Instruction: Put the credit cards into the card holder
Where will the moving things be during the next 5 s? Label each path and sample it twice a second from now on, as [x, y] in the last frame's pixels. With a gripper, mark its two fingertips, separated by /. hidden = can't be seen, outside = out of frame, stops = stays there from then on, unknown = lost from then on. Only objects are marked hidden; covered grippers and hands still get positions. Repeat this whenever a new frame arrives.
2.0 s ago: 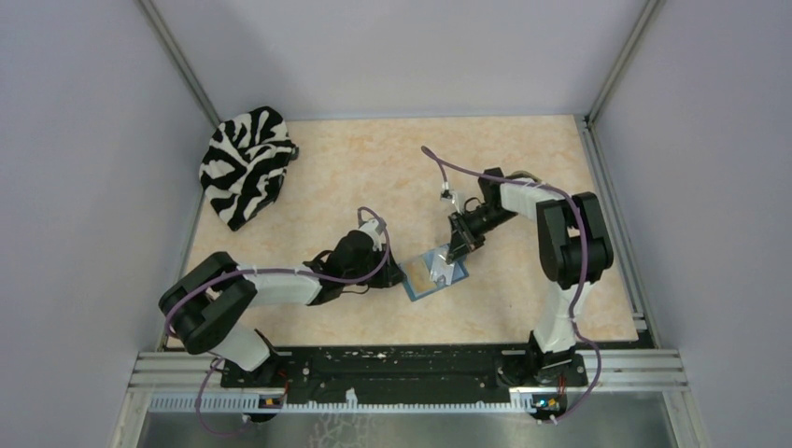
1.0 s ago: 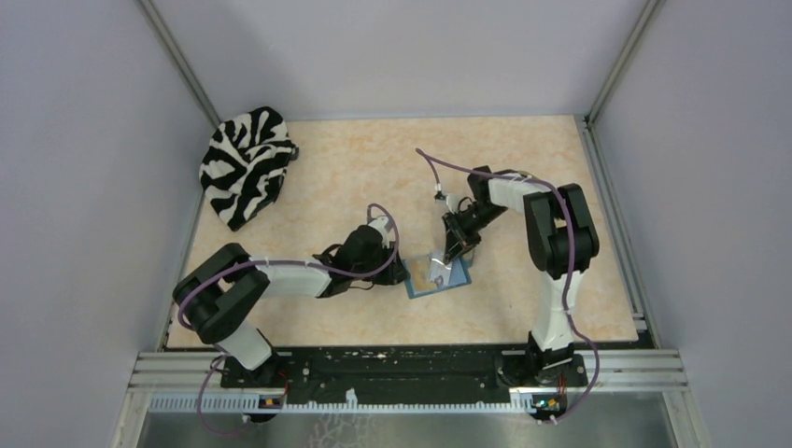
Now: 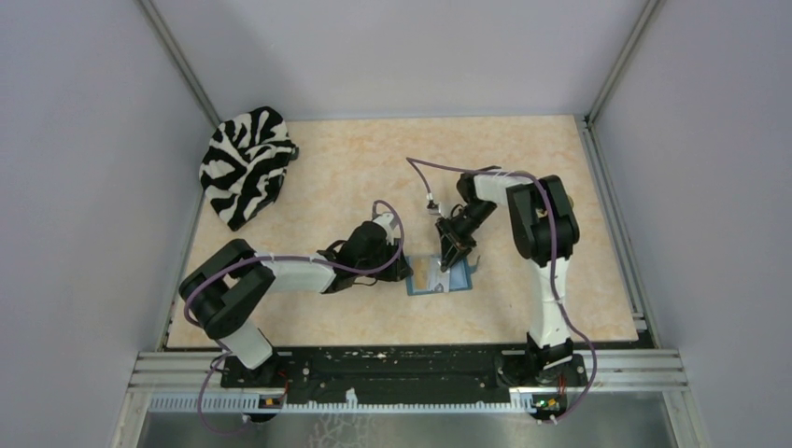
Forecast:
robot's left gripper: [406, 271]/[412, 272] [406, 271]/[412, 272] [406, 271]/[413, 272] [406, 271]/[413, 272] [406, 271]/[413, 272] [406, 271]/[413, 272] [406, 271]/[413, 272] [409, 268]/[415, 269] [408, 268]/[415, 270] [409, 259]/[417, 260] [447, 265]/[452, 266]

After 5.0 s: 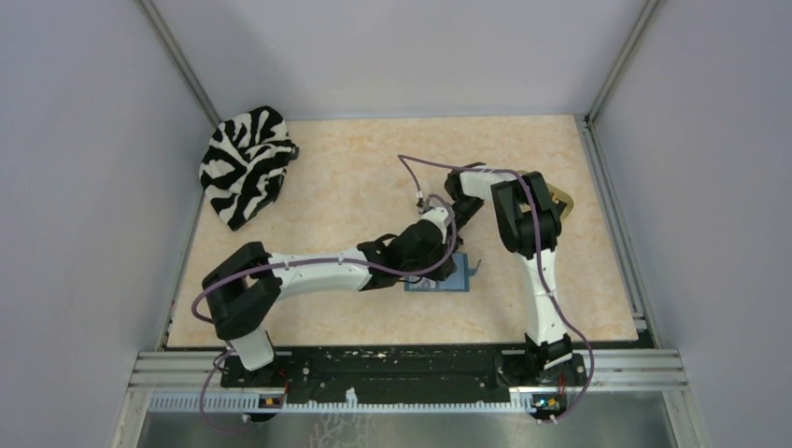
blue card holder: [437, 272] [437, 272] [433, 272] [432, 272] [431, 271] [431, 271] [431, 270] [432, 268] [431, 263] stops
robot's left gripper: [450, 266]/[454, 267] [437, 269]/[443, 271] [430, 268]/[436, 270] [428, 266]/[436, 269] [393, 250]/[421, 263] [373, 252]/[400, 257] [377, 266]/[393, 267] [387, 270]/[398, 271] [377, 254]/[396, 257] [363, 254]/[386, 261] [363, 257]/[386, 264]
robot's right gripper: [428, 268]/[430, 268] [428, 267]/[429, 268] [425, 265]/[429, 266] [438, 251]/[444, 251] [444, 235]/[448, 230] [440, 278]/[438, 272] [435, 302]/[434, 302] [440, 292]/[440, 292] [459, 244]/[460, 240] [512, 182]/[534, 183] [532, 185]/[544, 193]

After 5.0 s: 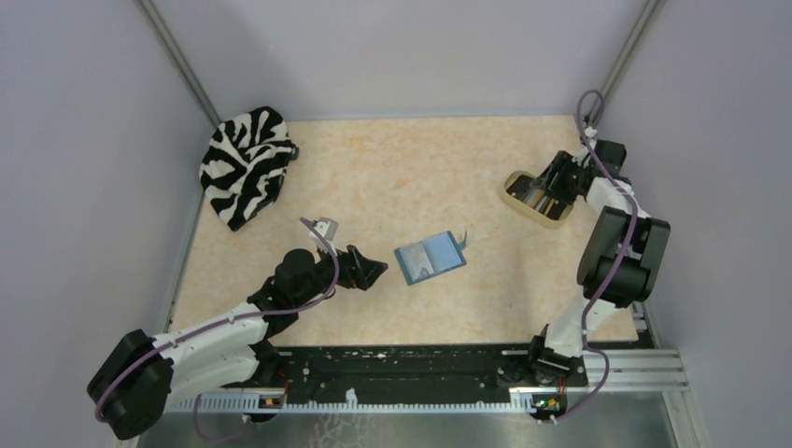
robot's right gripper: [532, 185]/[544, 193] [535, 191]/[548, 200] [537, 194]/[553, 206] [534, 192]/[552, 205] [536, 188]/[546, 200] [532, 184]/[538, 196] [528, 184]/[533, 198] [528, 185]/[533, 198] [536, 187]/[540, 199] [542, 193]/[545, 201] [545, 202]/[546, 205]

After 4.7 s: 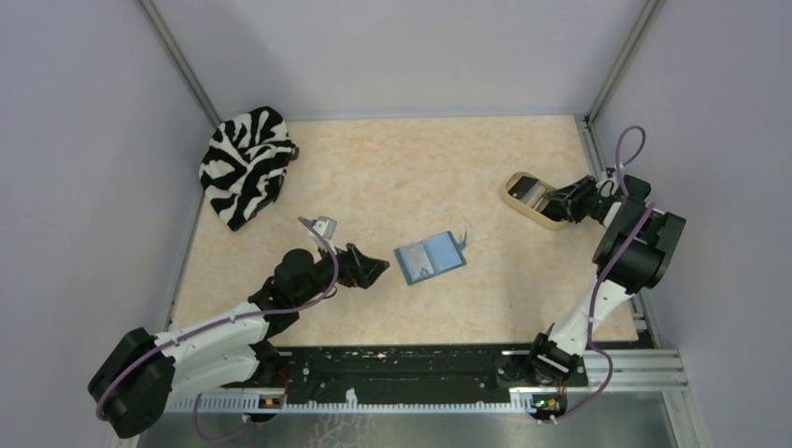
gold credit card with black stripe: hidden [552, 205] [550, 201] [547, 193] [512, 195] [446, 218] [428, 237] [424, 243] [423, 248] [422, 251] [417, 256]
robot's left gripper: [366, 256]/[387, 262] [366, 256]/[387, 262] [365, 254]/[386, 260] [368, 254]/[387, 261] [375, 256]/[387, 270] [389, 249]/[397, 263] [415, 238]/[418, 244] [419, 240]/[419, 241] [418, 246]/[419, 248] [417, 248]/[417, 248] [411, 252]/[411, 252]
robot's right gripper: [544, 196]/[546, 202] [547, 206]/[548, 207] [556, 207]/[556, 207] [563, 203]/[563, 203] [506, 190]/[506, 190] [443, 225]/[443, 225] [431, 239]/[431, 239] [427, 242]/[427, 242] [426, 249]/[426, 249] [427, 252]/[427, 248] [447, 238]/[454, 231]

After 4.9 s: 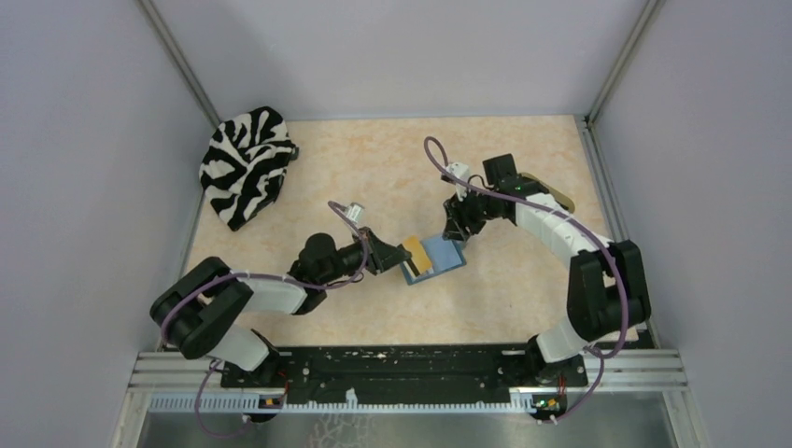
gold credit card with black stripe: [416, 256] [422, 256] [425, 257] [426, 258] [426, 259] [427, 259] [429, 258] [430, 257] stops
robot's left gripper: [410, 252]/[410, 252] [419, 251]/[419, 251] [419, 254]/[419, 254] [420, 254]/[420, 254] [419, 256]/[419, 256] [420, 255]/[420, 255] [421, 254]/[421, 254] [422, 254]/[422, 254] [424, 254]/[424, 254] [427, 254]/[427, 254] [430, 251]/[430, 251]
robot's right gripper: [443, 237]/[451, 228] [455, 248]/[462, 242] [457, 250]/[463, 246] stops

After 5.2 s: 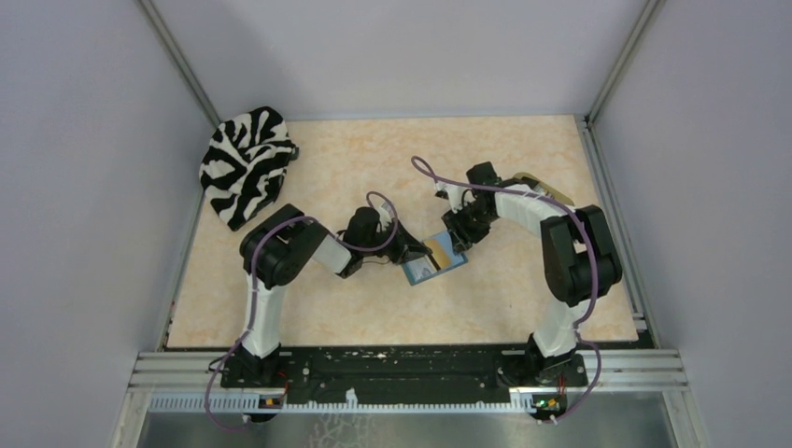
robot's left gripper: [431, 252]/[431, 252] [432, 252]/[432, 251] [431, 251]/[431, 251] [431, 252]/[432, 252] [432, 253]/[432, 252] [432, 253]/[433, 251] [431, 252]/[433, 250] [428, 252]/[430, 250] [417, 249]/[420, 247] [414, 254]/[415, 253] [414, 254]/[415, 253]
robot's right gripper: [455, 252]/[462, 246] [422, 255]/[423, 254] [419, 262]/[419, 261] [427, 263]/[428, 263] [435, 256]/[435, 256] [426, 265]/[426, 264] [436, 253]/[436, 253] [440, 250]/[440, 249] [430, 257]/[430, 257] [431, 257]/[431, 257] [436, 251]/[436, 250]

